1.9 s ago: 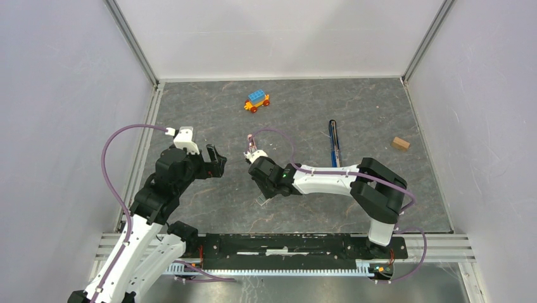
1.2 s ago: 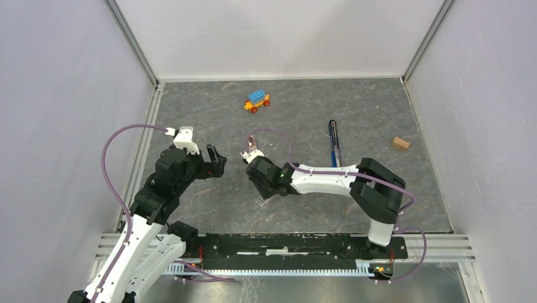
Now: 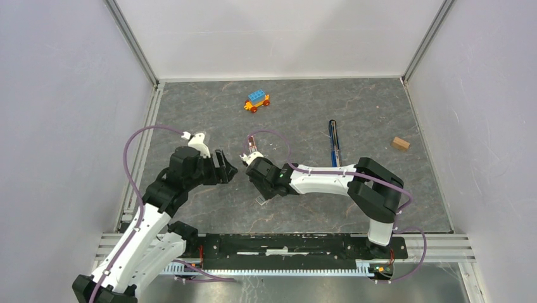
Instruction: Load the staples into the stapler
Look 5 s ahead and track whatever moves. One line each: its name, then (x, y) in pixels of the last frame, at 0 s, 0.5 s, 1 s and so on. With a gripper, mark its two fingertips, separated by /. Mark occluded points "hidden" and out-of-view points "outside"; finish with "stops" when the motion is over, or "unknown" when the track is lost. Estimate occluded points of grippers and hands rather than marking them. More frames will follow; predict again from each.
robot's left gripper: (219, 170)/(236, 169) (228, 177)/(242, 173) (236, 186)/(247, 181) (246, 195)/(251, 191) (254, 196)/(257, 194) (257, 199)/(259, 198) (262, 202)/(263, 201) (260, 200)/(261, 199) stops

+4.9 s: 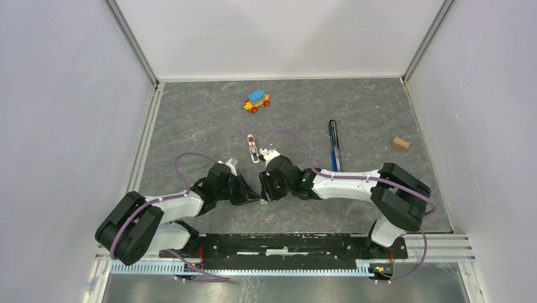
robot's left gripper: (258, 198)/(259, 197) (259, 198)/(260, 197) (259, 198)/(260, 197) (259, 198)/(260, 197) (259, 198)/(260, 197) (259, 197)/(260, 197) (256, 195)/(258, 194) (220, 164)/(234, 160) (197, 166)/(218, 163) stops

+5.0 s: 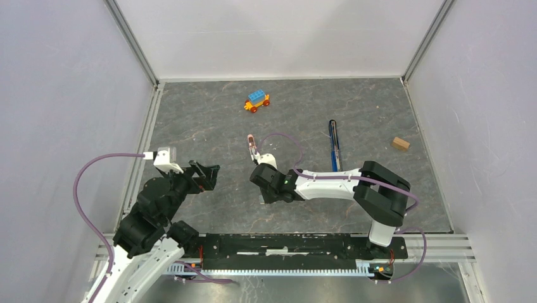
robot's right gripper: (266, 196)/(269, 195) (266, 196)/(269, 195) (267, 196)/(269, 195) (265, 188)/(268, 187) (313, 162)/(315, 161) (339, 167)/(342, 167) stops

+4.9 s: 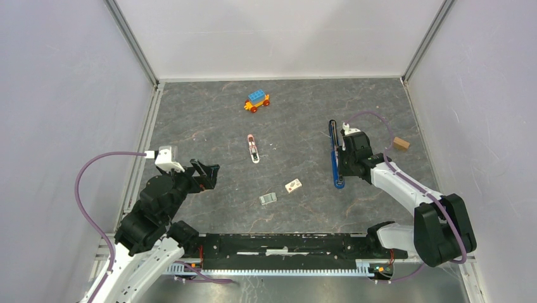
blue stapler: (336, 154) (336, 154) (336, 154) (336, 154) (336, 154) (336, 154) (335, 152) (318, 146) (311, 148) stops
silver staple strip: (337, 157) (337, 157) hidden (340, 173) (340, 172) (340, 172) (341, 170) (328, 163) (323, 163) stops
robot's left gripper: (195, 167)/(217, 164) (195, 167)/(217, 164) (195, 167)/(217, 164) (195, 167)/(217, 164) (209, 171)/(231, 169) (230, 175)/(248, 174) (246, 164)/(258, 162) (255, 138)/(264, 134) (266, 125)/(273, 121) (271, 129)/(276, 126) (274, 132)/(278, 129)
robot's right gripper: (338, 170)/(341, 170) (338, 170)/(342, 170) (337, 170)/(342, 170) (336, 166)/(343, 166) (333, 160)/(344, 159) (337, 157)/(345, 156) (336, 158)/(339, 157) (319, 151)/(323, 150) (313, 153)/(315, 152) stops

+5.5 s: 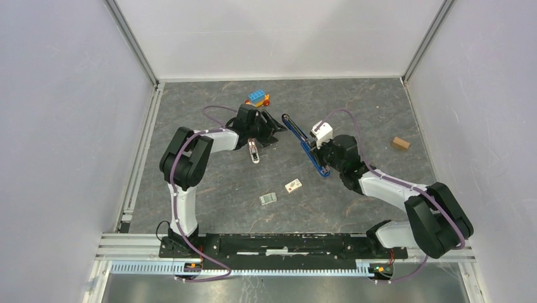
blue stapler: (305, 146) (308, 147) (307, 146) (306, 146) (304, 151) (301, 152) (300, 153) (297, 152) stops
silver staple strip: (319, 162) (320, 163) (320, 162) (318, 162) (315, 167) (312, 167) (312, 167) (308, 166) stops
robot's left gripper: (278, 139)/(286, 129) (281, 128)/(289, 114) (290, 129)/(297, 116) (292, 128)/(298, 117) (291, 126)/(295, 120) (287, 126)/(290, 123) stops
robot's right gripper: (310, 150)/(313, 148) (312, 151)/(315, 149) (310, 150)/(313, 148) (309, 149)/(312, 147) (307, 156)/(309, 154) (304, 157)/(306, 155) (303, 158)/(308, 153) (306, 165)/(314, 157) (310, 171)/(316, 164) (309, 167)/(315, 161) (310, 167)/(311, 166)

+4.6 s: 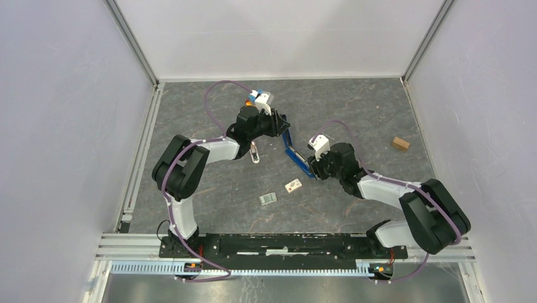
blue stapler: (295, 151) (295, 153) (296, 154) (297, 155) (299, 157) (300, 159) (300, 159) (301, 160) stops
robot's left gripper: (285, 123)/(290, 124) (285, 123)/(290, 124) (286, 126)/(294, 128) (290, 129)/(298, 133) (295, 135)/(305, 141) (298, 138)/(309, 145) (299, 139)/(310, 145) (300, 141)/(311, 147) (303, 146)/(313, 150) (300, 159)/(311, 161) (297, 156)/(307, 157)

